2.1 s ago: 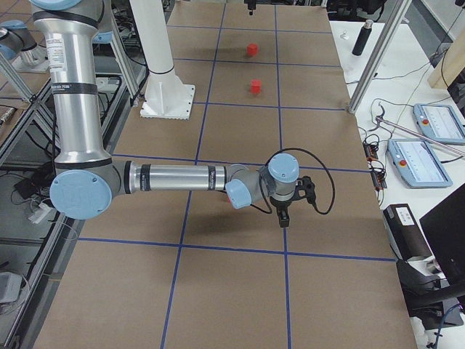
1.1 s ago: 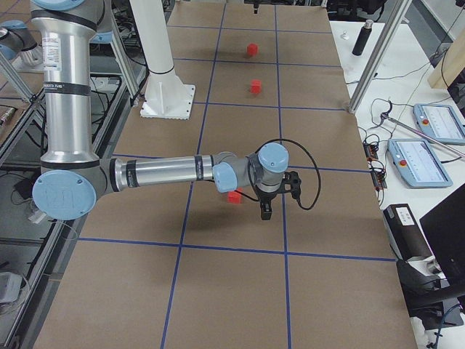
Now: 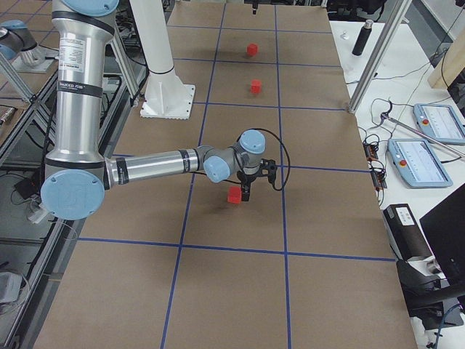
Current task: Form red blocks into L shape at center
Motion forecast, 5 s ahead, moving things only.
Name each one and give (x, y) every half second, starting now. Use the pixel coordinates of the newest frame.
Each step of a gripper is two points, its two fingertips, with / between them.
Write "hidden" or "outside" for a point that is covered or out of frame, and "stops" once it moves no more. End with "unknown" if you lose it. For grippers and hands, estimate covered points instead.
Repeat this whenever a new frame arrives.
red cube: (234, 195) (234, 195) (234, 195) (234, 194) (234, 194) (236, 183) (239, 149) (242, 115) (241, 105) (239, 100) (238, 101)
robot's right gripper: (244, 180)/(244, 199) (242, 179)/(242, 198) (240, 183)/(239, 201) (238, 187)/(237, 204) (238, 188)/(237, 200) (242, 171)/(241, 181) (250, 132)/(249, 142) (247, 104)/(245, 113) (243, 97)/(241, 104) (241, 94)/(240, 102) (241, 94)/(239, 101)

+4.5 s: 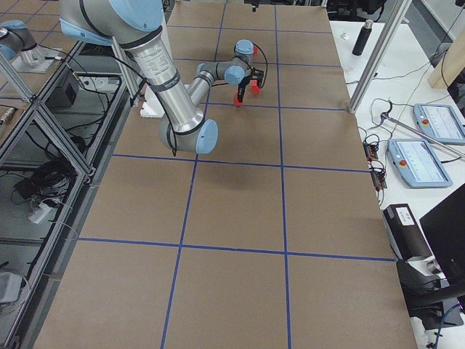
robot's left gripper: (256, 6)/(253, 10) (256, 6)/(253, 10) (257, 5)/(255, 10) (258, 18)/(258, 21) (251, 50)/(251, 55) (249, 70)/(249, 77) (251, 76)/(250, 84) (253, 80)/(253, 89) (257, 82)/(256, 89) (263, 89)/(263, 95) (260, 95)/(260, 101)
robot's right gripper: (242, 94)/(240, 101) (241, 94)/(239, 101) (241, 91)/(239, 103) (252, 91)/(249, 105) (259, 115)/(258, 130) (260, 124)/(260, 140) (260, 124)/(260, 140) (260, 125)/(260, 141) (260, 126)/(259, 141) (260, 127)/(260, 142) (260, 131)/(260, 146)

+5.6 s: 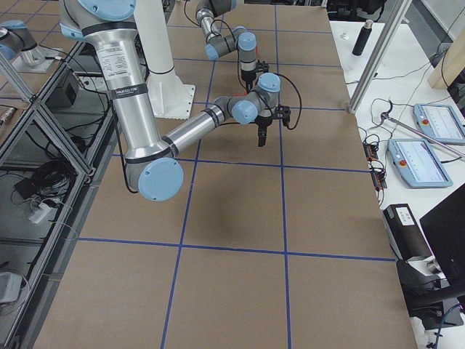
robot's left gripper: (250, 94)/(250, 100) (246, 95)/(246, 101) (246, 96)/(245, 102) (246, 96)/(246, 102) (246, 94)/(246, 102) (249, 88)/(249, 98) (248, 61)/(246, 70) (256, 37)/(250, 47) (257, 37)/(250, 43) (257, 41)/(249, 46) (257, 41)/(249, 47)

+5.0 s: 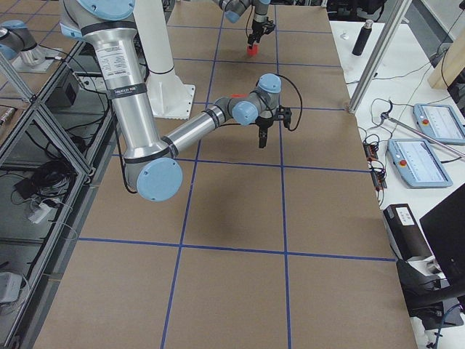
red cube: (252, 49) (253, 49) (253, 49) (254, 49) (255, 48) (256, 48) (253, 63) (249, 78) (249, 82) (248, 86) (247, 89)
robot's left gripper: (257, 41)/(249, 47) (257, 42)/(250, 48) (257, 43)/(251, 49) (257, 45)/(253, 48) (258, 41)/(257, 45) (256, 41)/(259, 45) (248, 59)/(255, 62) (245, 74)/(253, 76) (243, 81)/(252, 82) (243, 83)/(252, 84) (242, 85)/(251, 86)

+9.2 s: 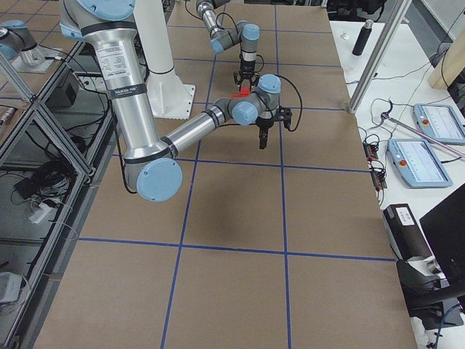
robot's left gripper: (240, 89)/(248, 90) (239, 90)/(248, 90) (239, 90)/(248, 90) (240, 90)/(249, 91) (239, 91)/(251, 91) (237, 88)/(253, 90) (234, 82)/(249, 84) (232, 70)/(246, 73) (237, 47)/(248, 52) (246, 21)/(251, 26) (255, 3)/(255, 8)
robot's right gripper: (262, 132)/(262, 148) (262, 132)/(262, 148) (262, 132)/(262, 148) (262, 132)/(262, 147) (262, 132)/(262, 147) (262, 131)/(262, 147) (262, 132)/(262, 147) (263, 133)/(263, 148) (272, 143)/(271, 159) (281, 164)/(280, 183) (284, 197)/(284, 220)

